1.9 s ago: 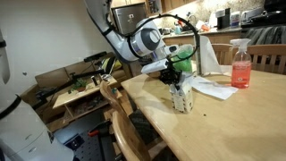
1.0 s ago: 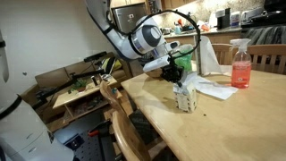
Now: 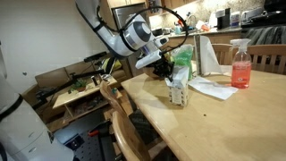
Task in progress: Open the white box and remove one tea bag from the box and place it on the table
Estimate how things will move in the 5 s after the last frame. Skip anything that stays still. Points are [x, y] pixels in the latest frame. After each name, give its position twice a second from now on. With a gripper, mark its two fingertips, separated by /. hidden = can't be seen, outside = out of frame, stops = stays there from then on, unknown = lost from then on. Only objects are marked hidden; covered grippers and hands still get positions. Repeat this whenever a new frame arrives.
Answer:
gripper: [172, 81]/[172, 81] [173, 76]/[172, 76] [181, 78]/[177, 79] [186, 77]/[174, 80] [182, 63]/[168, 69] [172, 68]/[165, 70] [168, 71]/[168, 71] [171, 74]/[171, 74] [176, 79]/[176, 79] [178, 82]/[178, 82] [179, 84]/[178, 84]

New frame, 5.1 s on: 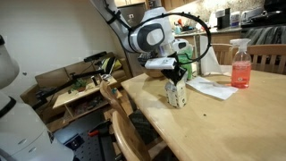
gripper: [179, 85]/[177, 85] [183, 87]/[171, 87] [185, 83]/[168, 85] [186, 85]/[168, 87] [187, 84]/[169, 87] [182, 81]/[169, 85] [180, 82]/[171, 86] [180, 80]/[171, 84] [178, 78]/[171, 81] [179, 80]/[173, 83] [177, 87]/[172, 89]

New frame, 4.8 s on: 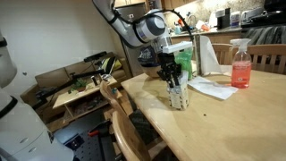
white tea bag: hidden hidden hidden hidden hidden hidden hidden hidden [181, 86] [179, 77] [178, 65]
gripper: [178, 85]/[173, 88] [179, 86]/[172, 89] [180, 87]/[175, 89] [183, 88]/[177, 91] [183, 90]/[180, 91] [184, 90]/[180, 92] [185, 89]/[179, 92] [183, 91]/[182, 91] [183, 86]/[183, 86] [180, 71]/[180, 71] [178, 60]/[178, 60]

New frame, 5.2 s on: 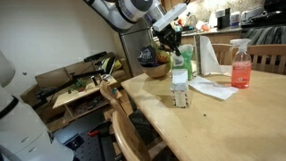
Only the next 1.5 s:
white tea bag: [178, 60] [195, 49] [205, 87] [212, 114]
gripper: [179, 55]/[179, 55] [196, 44]/[196, 44] [214, 57]/[210, 59] [218, 61]/[201, 69]

